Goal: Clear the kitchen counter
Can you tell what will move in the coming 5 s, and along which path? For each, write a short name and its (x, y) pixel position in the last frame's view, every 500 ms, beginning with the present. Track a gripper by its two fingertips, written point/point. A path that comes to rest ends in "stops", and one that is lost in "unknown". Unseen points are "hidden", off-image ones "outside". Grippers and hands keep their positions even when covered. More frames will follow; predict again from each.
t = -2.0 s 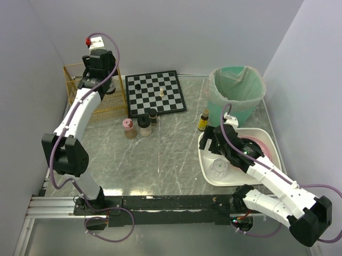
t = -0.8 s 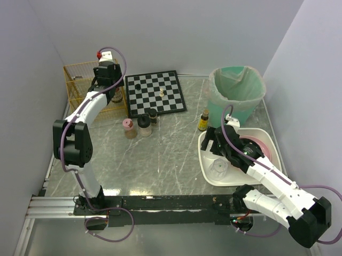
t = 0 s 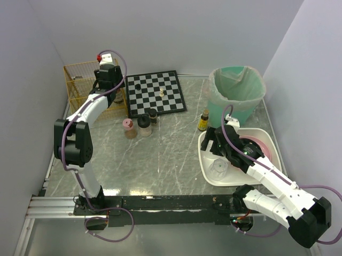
robot's left gripper: (107, 83)/(119, 80) (104, 84)/(120, 81) (102, 83)/(119, 79) (93, 78)/(112, 73) (104, 94)/(124, 89) (128, 115)/(145, 113) (134, 118)/(148, 117) (137, 118)/(145, 117) (141, 116)/(143, 116) (142, 117)/(144, 117) (139, 118)/(141, 118)

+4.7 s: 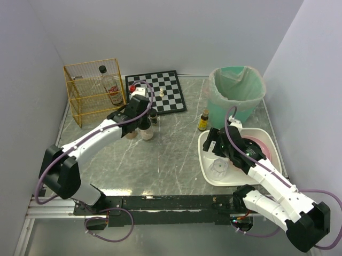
black-lidded jar of white seasoning: (145, 129) (141, 131) (139, 133) (150, 149) (151, 150) (151, 150) (151, 150) (151, 150) hidden hidden hidden
robot's left gripper: (142, 118)/(144, 118) (136, 121)/(138, 121) (135, 124)/(137, 124) (145, 140)/(147, 140) (143, 143)/(156, 145) (141, 143)/(159, 146) (144, 146)/(158, 149) (143, 146)/(158, 149) (144, 142)/(157, 145) (99, 100)/(113, 97) (78, 88)/(91, 83)

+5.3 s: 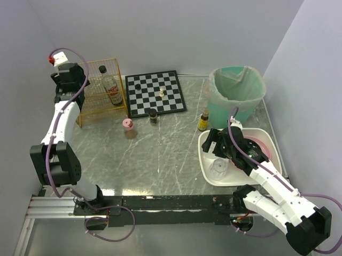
pink-lidded spice jar: (129, 129) (129, 129) (129, 129) (129, 129) (129, 129) (129, 129) (129, 129) (129, 129) (129, 129) (129, 129) (125, 113)
robot's left gripper: (69, 85)/(81, 78) (79, 83)/(91, 78) (88, 90)/(100, 86) (91, 90)/(104, 86) (89, 89)/(103, 84) (74, 75)/(91, 65) (115, 112)/(132, 105) (116, 125)/(133, 119) (120, 127)/(135, 122) (123, 126)/(132, 124) (117, 110)/(126, 108)

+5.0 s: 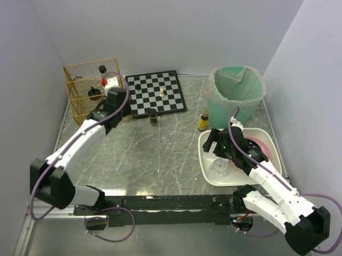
clear glass bottle with black cap: (110, 85) (110, 85) (110, 85) (110, 85) (110, 85) (110, 85) (110, 85) (109, 84) (108, 80) (107, 79) (106, 77)
yellow wire rack: (95, 92) (95, 92) (95, 92) (95, 92) (95, 92) (95, 92) (95, 91) (95, 90) (93, 86) (93, 85) (92, 83)
robot's left gripper: (117, 110)/(126, 108) (97, 88)/(107, 85) (103, 90)/(112, 88) (104, 90)/(113, 88) (105, 95)/(114, 92) (107, 99)/(116, 96) (109, 106)/(118, 104) (109, 101)/(118, 99) (109, 97)/(118, 95) (109, 97)/(118, 95) (109, 92)/(117, 91)

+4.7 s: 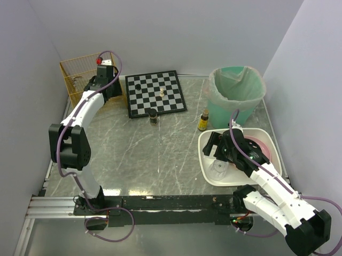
robot's left gripper: (109, 94)/(118, 92) (107, 90)/(118, 89) (106, 89)/(118, 87) (98, 84)/(113, 81) (101, 85)/(116, 81) (105, 94)/(121, 90) (107, 95)/(120, 92) (107, 96)/(120, 93) (111, 95)/(120, 93) (112, 96)/(119, 94) (112, 99)/(119, 97)

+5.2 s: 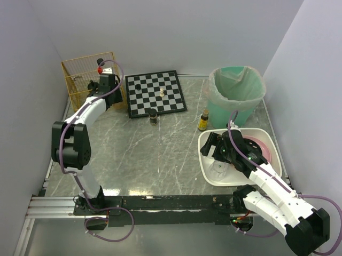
small yellow-labelled bottle: (203, 121) (203, 121) (203, 121) (203, 121) (203, 121) (203, 121) (203, 121) (203, 121) (203, 121) (203, 121) (196, 127)
robot's left gripper: (112, 101)/(119, 99) (116, 119)/(124, 117) (113, 118)/(126, 116) (148, 97)/(164, 100) (186, 103)/(199, 112) (197, 105)/(209, 116) (199, 110)/(212, 120) (200, 116)/(209, 124) (201, 117)/(208, 123) (203, 118)/(208, 122) (187, 122)/(193, 126)
robot's right gripper: (201, 150)/(217, 155) (200, 151)/(216, 156) (204, 150)/(221, 155) (223, 133)/(241, 142) (230, 137)/(248, 146) (230, 139)/(248, 148) (229, 139)/(247, 148) (227, 140)/(246, 148) stops

